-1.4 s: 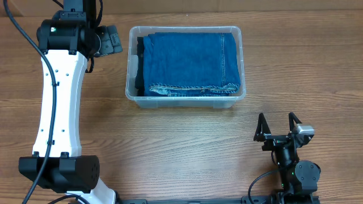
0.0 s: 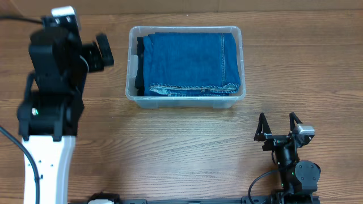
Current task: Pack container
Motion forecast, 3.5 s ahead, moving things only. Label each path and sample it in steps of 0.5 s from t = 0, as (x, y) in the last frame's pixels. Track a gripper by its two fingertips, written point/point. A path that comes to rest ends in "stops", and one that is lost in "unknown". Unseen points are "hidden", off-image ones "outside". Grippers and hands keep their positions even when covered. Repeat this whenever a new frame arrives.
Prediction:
robot's left gripper: (63, 42)/(102, 36) (71, 92)/(108, 88) (69, 118)/(104, 112) (79, 116)/(112, 112) (87, 122)/(117, 118) stops

